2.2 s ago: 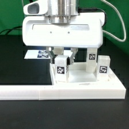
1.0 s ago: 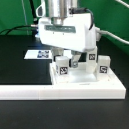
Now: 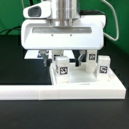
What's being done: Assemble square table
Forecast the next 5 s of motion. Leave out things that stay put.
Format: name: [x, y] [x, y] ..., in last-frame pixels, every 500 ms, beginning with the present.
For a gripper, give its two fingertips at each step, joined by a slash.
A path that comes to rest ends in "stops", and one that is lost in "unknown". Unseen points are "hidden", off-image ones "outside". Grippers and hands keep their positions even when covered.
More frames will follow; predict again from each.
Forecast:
gripper: [50, 66]/[75, 66] [49, 67]/[73, 65] [55, 66]/[66, 66] [57, 66]/[68, 67] [58, 66]/[67, 67] [62, 65]/[66, 67] [57, 64]/[71, 69] [51, 65]/[73, 67] [50, 66]/[75, 67] [49, 66]/[74, 66] [56, 66]/[67, 66]

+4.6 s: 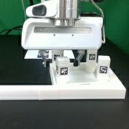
white table leg: [92, 59] [91, 60] [92, 59] [92, 59] [93, 59] [95, 59] stops
white table leg: [58, 60] [57, 60] [58, 60] [58, 60] [59, 59] [61, 59] stops
gripper: [49, 66]/[74, 66] [56, 66]/[67, 66] [58, 66]/[68, 67] [60, 65]/[67, 67] [63, 65]/[65, 67] [64, 65]/[63, 67] [65, 63]/[64, 69] [61, 64]/[73, 69] [56, 64]/[77, 67] [54, 65]/[78, 67] [57, 65]/[71, 66]

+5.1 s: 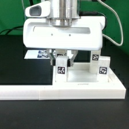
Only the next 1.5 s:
white table leg: [62, 69] [60, 69] [59, 69] [59, 69]
white table leg: [103, 70] [102, 70] [101, 70] [101, 70]
gripper: [55, 65]/[69, 66] [55, 65]/[66, 66] [53, 65]/[65, 67] [49, 64]/[71, 67]

